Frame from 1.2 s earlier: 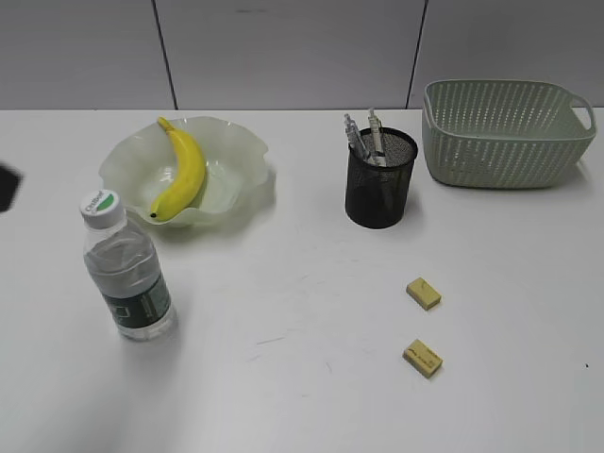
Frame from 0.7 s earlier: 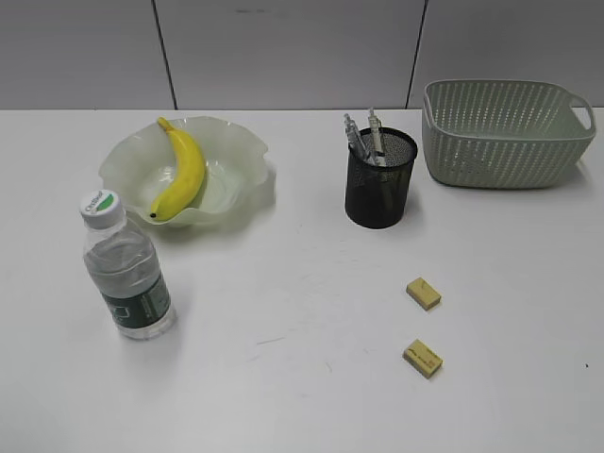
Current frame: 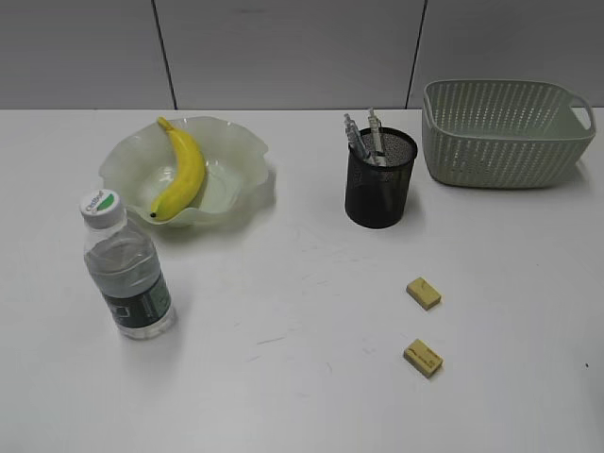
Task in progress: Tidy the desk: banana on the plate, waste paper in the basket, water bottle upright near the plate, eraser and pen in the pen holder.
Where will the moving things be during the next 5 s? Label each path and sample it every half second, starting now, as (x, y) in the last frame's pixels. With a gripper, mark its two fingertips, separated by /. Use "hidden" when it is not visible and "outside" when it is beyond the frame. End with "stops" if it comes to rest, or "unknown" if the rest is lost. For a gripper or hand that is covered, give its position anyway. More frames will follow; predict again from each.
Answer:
yellow eraser: (423, 359) (423, 359) (420, 343) (404, 258) hidden hidden hidden hidden hidden hidden hidden
robot's left gripper: outside outside outside outside outside outside outside outside (43, 101)/(59, 106) (380, 224)/(412, 254) (409, 260)/(439, 290)
robot's right gripper: outside (436, 322)/(461, 306) (399, 361)/(425, 343) (391, 163)/(408, 156) (398, 99)/(413, 94) (386, 87)/(430, 75) outside outside stops

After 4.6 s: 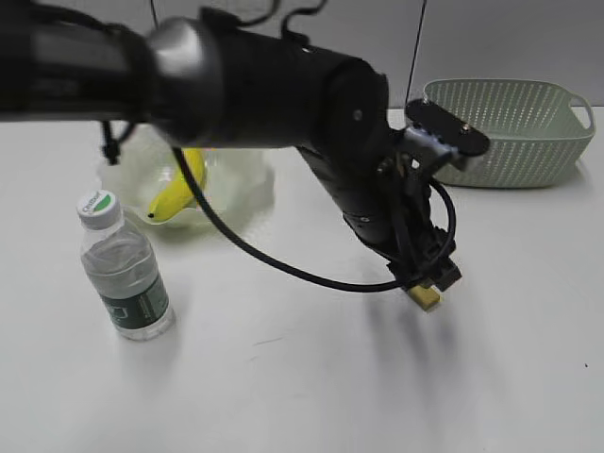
robot's left gripper: (395, 237)/(427, 268) (408, 267)/(438, 296) (418, 276)/(434, 293) (424, 130)/(445, 142) (371, 102)/(400, 116) (348, 105)/(368, 115) (107, 157)/(130, 173) outside stops

